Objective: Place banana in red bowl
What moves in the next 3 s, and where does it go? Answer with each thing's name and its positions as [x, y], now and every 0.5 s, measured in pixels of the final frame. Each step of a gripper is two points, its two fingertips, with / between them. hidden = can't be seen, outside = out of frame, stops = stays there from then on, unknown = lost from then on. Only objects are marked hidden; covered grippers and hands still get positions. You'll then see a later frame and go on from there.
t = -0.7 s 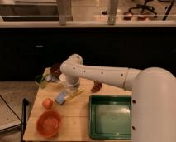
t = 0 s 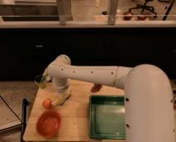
yellow banana: [61, 100] [52, 109] [47, 116] [46, 120] [46, 121] [48, 121] [50, 121]
robot's right gripper: [61, 99]/[60, 98] [52, 106]/[51, 106] [48, 114]/[47, 113] [50, 117]/[42, 117] [57, 118]/[35, 118] [57, 118]/[34, 118] [59, 116]/[36, 114]

